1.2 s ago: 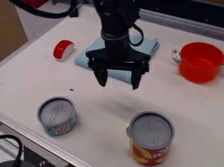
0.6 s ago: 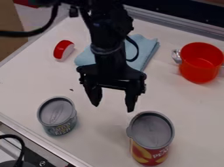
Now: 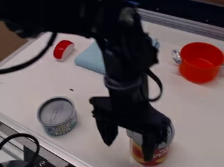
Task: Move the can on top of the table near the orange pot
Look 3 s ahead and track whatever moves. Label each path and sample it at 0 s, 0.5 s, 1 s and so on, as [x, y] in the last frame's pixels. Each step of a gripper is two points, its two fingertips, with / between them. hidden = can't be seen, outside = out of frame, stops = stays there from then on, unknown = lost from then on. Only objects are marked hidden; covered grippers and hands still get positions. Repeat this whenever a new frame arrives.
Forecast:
red peach can: [151, 138] [151, 137] [154, 131] [166, 107] [172, 93] [174, 89] [174, 89]
black robot gripper: [109, 145]/[148, 160] [125, 164]/[168, 166] [129, 153]/[167, 166] [143, 126]/[178, 135] [152, 112]/[186, 118] [145, 113]/[180, 118] [126, 115]/[161, 119]

